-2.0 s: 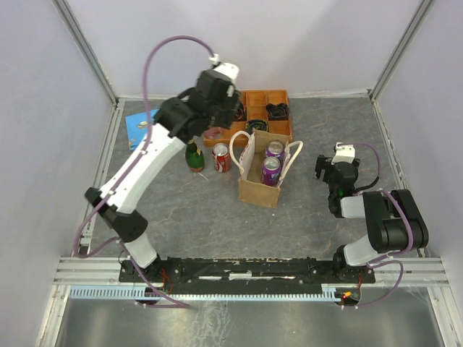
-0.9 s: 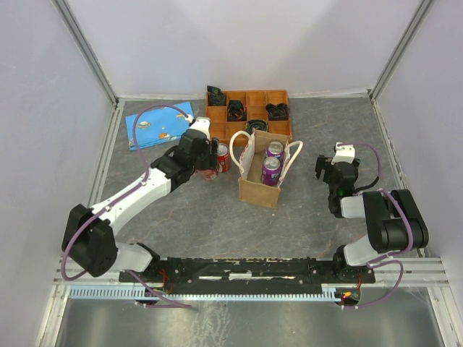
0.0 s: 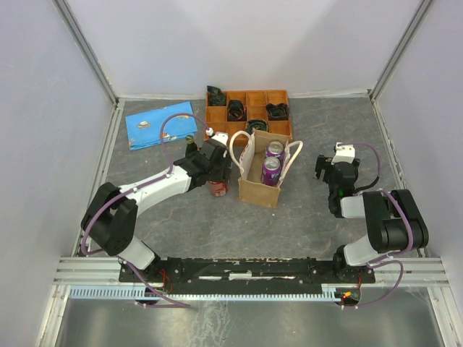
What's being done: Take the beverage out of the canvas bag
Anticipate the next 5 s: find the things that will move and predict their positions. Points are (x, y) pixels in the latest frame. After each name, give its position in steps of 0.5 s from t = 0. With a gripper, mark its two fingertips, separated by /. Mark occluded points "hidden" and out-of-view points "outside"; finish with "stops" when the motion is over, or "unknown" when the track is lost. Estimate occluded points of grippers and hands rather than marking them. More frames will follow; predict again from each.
robot's left gripper: (211, 172)/(228, 175) (208, 169)/(230, 173) (203, 156)/(228, 159) (222, 125)/(250, 132) (264, 138)/(285, 150) (265, 150)/(286, 164) (261, 158)/(282, 171) (261, 162)/(278, 172) (262, 163)/(278, 172) (262, 150)/(279, 160) (241, 120)/(262, 129)

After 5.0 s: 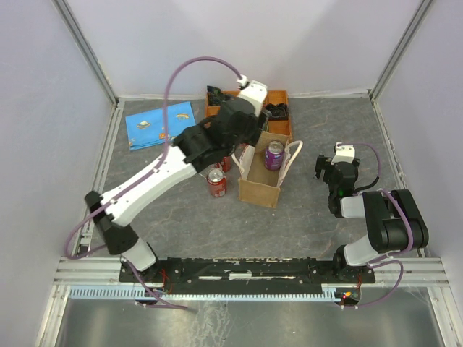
purple soda can: hidden hidden (190, 169) (193, 178) stops
robot's left gripper: (235, 118)/(257, 127) (169, 134)/(192, 135) (176, 163)/(196, 164) (182, 172)/(201, 174) (183, 174)/(202, 175) (178, 165)/(203, 164) (206, 118)/(231, 122) (264, 126)/(284, 137) (264, 137)/(282, 148) (262, 143)/(279, 154) (264, 145)/(281, 156)

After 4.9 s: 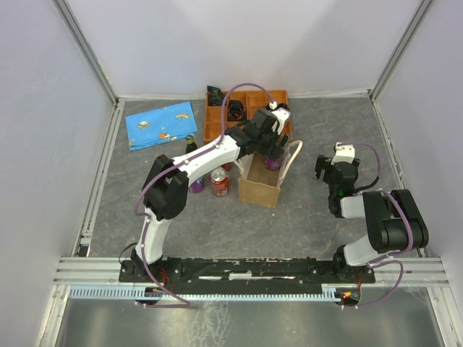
purple soda can: (274, 155) (274, 155) (274, 152) (273, 148) (272, 141) hidden hidden hidden (169, 166) (174, 167) (179, 169)
robot's left gripper: (263, 145)/(281, 156) (264, 150)/(281, 161) (265, 153)/(281, 163) (266, 153)/(280, 162) (264, 138)/(280, 147) (236, 107)/(257, 114) (160, 139)/(183, 138) (149, 171)/(169, 166) (155, 170)/(173, 164) (164, 171)/(181, 166) (171, 173)/(188, 168)

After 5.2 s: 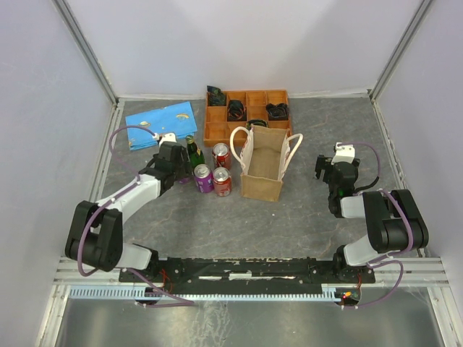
robot's left gripper: (172, 173)/(189, 169) (172, 176)/(190, 173) (169, 173)/(192, 168) (162, 155)/(187, 148) (154, 144)/(180, 136) (125, 147)/(151, 133) (82, 169)/(105, 147) (77, 177)/(98, 153) stops

